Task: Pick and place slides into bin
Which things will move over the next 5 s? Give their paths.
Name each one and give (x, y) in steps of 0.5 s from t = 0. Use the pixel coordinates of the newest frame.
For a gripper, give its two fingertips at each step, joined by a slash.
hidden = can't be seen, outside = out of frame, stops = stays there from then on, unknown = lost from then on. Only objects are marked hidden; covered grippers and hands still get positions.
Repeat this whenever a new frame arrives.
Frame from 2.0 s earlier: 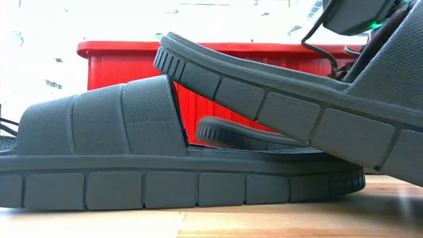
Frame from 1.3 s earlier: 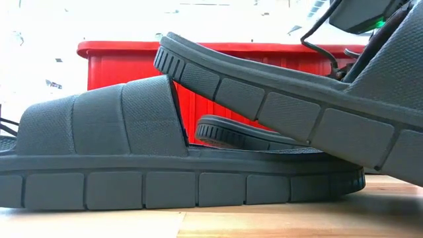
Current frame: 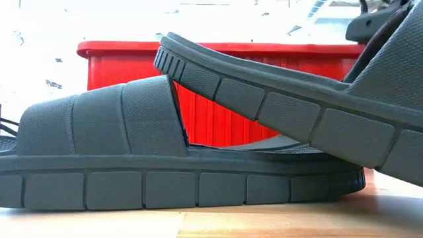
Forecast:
dark gray slide sandal: (308, 139) (315, 116) (321, 60) (304, 19) (284, 1) (272, 1) (278, 1) hidden hidden hidden hidden
robot's right gripper: (404, 107)/(404, 107) (395, 79)/(395, 79) (385, 40)/(385, 40) outside outside outside outside outside outside outside outside

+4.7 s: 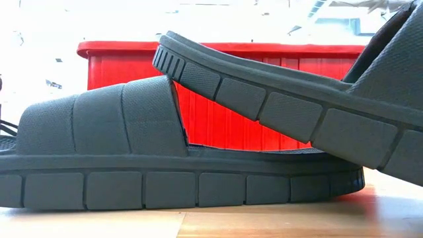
dark gray slide sandal: hidden hidden hidden hidden (223, 3) (210, 24) (205, 43) (201, 51) hidden hidden hidden
robot's left gripper: outside outside outside outside outside (185, 5)/(186, 3) (191, 26)/(191, 24) (184, 31)/(184, 29) (180, 40)/(180, 38) (187, 39)/(186, 37) (191, 52)/(189, 50)
robot's right gripper: outside outside outside outside outside outside (306, 19)/(308, 17) (309, 26)/(311, 24) (309, 26)/(311, 24) (308, 27)/(310, 25) (307, 28)/(308, 27)

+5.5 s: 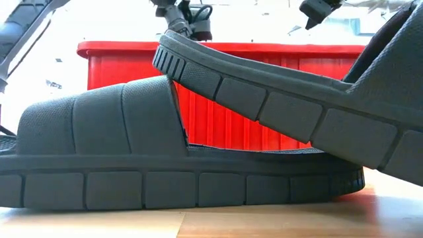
robot's left gripper: (196, 73)/(194, 72) (194, 82)/(193, 80) (193, 97)/(192, 96) (192, 99)/(191, 97) (193, 100)/(191, 98) (195, 100)/(193, 98) (195, 101)/(191, 99) (200, 100)/(197, 98) stops

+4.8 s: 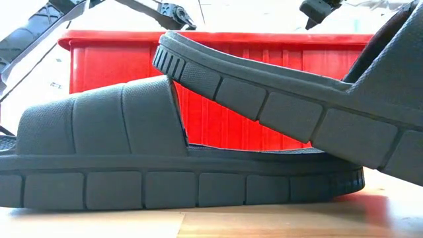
robot's left gripper: (200, 101)/(197, 99) (202, 99)/(200, 96) (207, 16)/(203, 3) outside outside outside outside outside outside outside outside
robot's right gripper: (306, 29)/(308, 27) (306, 29)/(308, 27) (306, 29)/(308, 27) (305, 30)/(307, 28) (305, 15)/(307, 14) outside outside outside outside outside outside

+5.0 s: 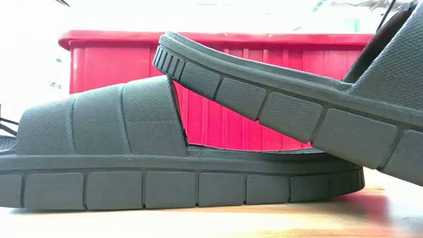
dark gray slide sandal: (334, 99) (334, 99) (334, 99) (335, 98) (335, 95) (319, 80) (297, 17) hidden hidden hidden hidden
dark gray slide sandal: (155, 157) (155, 157) (155, 157) (155, 156) (154, 154) (141, 159) (131, 158) stops

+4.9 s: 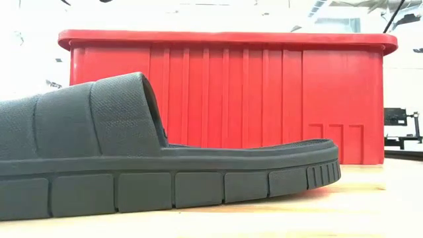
dark gray slide sandal: hidden (256, 0) (254, 18) hidden hidden hidden hidden hidden hidden hidden hidden
robot's right gripper: outside outside (288, 17)/(288, 17) (314, 49)/(314, 49) (323, 62)/(323, 62) (310, 71)/(310, 71) (311, 83)/(311, 83) (314, 80)/(314, 80) (318, 79)/(318, 79) stops

